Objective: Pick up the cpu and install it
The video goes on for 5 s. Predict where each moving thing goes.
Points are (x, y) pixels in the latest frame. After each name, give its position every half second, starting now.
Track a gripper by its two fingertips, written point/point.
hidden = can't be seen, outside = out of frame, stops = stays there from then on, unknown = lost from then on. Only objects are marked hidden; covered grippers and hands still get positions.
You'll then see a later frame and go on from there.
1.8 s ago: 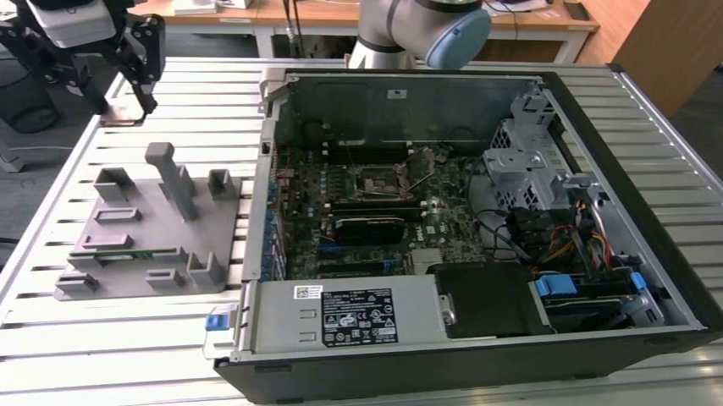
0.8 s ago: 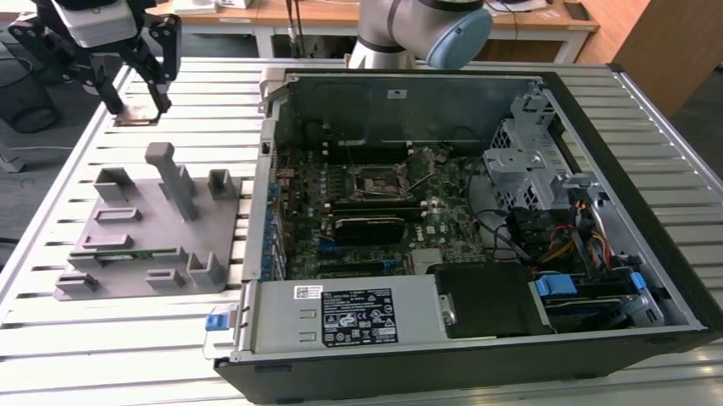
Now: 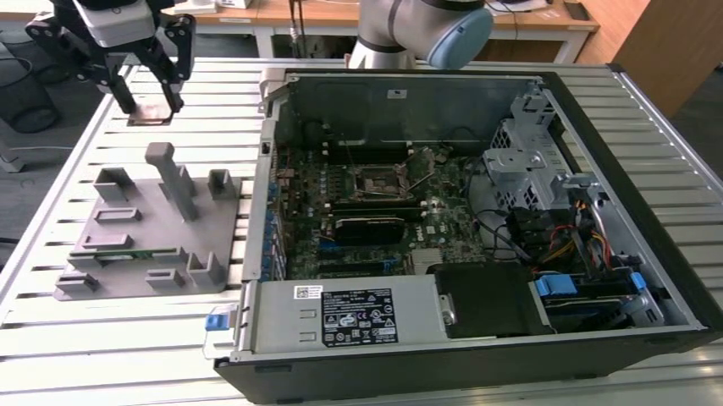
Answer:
square silver CPU chip: (150, 111) (158, 111) (165, 111) (173, 109) (179, 109) (186, 109) (192, 108) (199, 108) (205, 108) (212, 108) (219, 107)
gripper: (180, 115)/(140, 116) (187, 115)/(147, 116) (194, 115)/(154, 115) (200, 114)/(161, 115) (207, 114)/(168, 115) (214, 113)/(174, 114) (220, 113)/(181, 114) (226, 113)/(187, 113) (232, 112)/(193, 113) (238, 112)/(200, 113) (245, 112)/(206, 112)

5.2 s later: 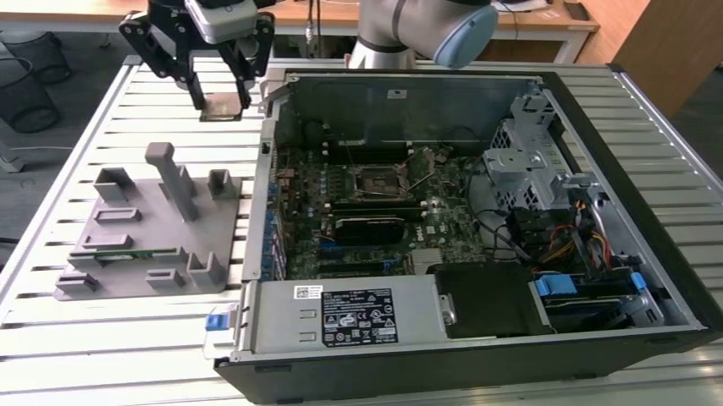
square silver CPU chip: (221, 107) (227, 107) (233, 106) (239, 105) (245, 105) (251, 105) (256, 104) (262, 104) (267, 103) (272, 102) (277, 100)
gripper: (247, 112)/(208, 112) (253, 111)/(214, 112) (258, 111)/(220, 111) (263, 110)/(225, 111) (269, 110)/(231, 110) (274, 109)/(236, 110) (279, 109)/(242, 110) (284, 109)/(247, 109) (290, 108)/(252, 109) (295, 108)/(258, 108) (298, 106)/(261, 107)

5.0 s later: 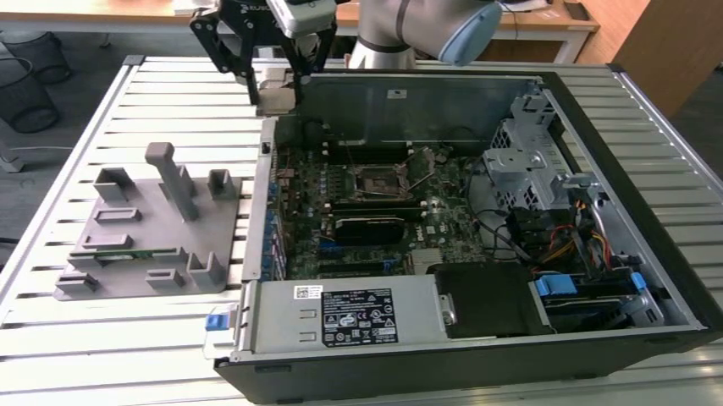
square silver CPU chip: (277, 100) (281, 99) (286, 98) (291, 96) (296, 95) (300, 93) (305, 92) (309, 91) (314, 91) (320, 90) (326, 89)
gripper: (298, 106)/(261, 107) (303, 105)/(267, 105) (307, 103)/(271, 103) (312, 102)/(276, 102) (316, 100)/(280, 101) (321, 99)/(285, 100) (325, 98)/(290, 99) (330, 97)/(294, 98) (334, 96)/(299, 97) (338, 95)/(303, 96) (344, 95)/(309, 95)

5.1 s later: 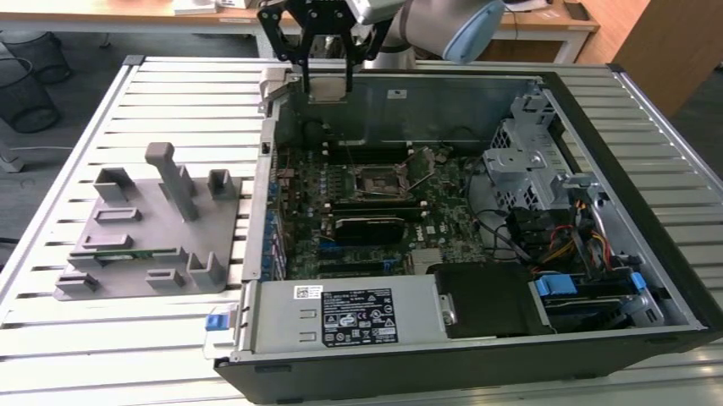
square silver CPU chip: (328, 89) (335, 89) (343, 89) (348, 89) (352, 89) (357, 89) (361, 89) (365, 88) (368, 88) stops
gripper: (345, 95)/(310, 95) (353, 95)/(318, 95) (360, 95)/(326, 96) (365, 95)/(331, 96) (369, 95)/(334, 95) (373, 95)/(339, 95) (376, 95)/(342, 95) (380, 95)/(346, 95) stops

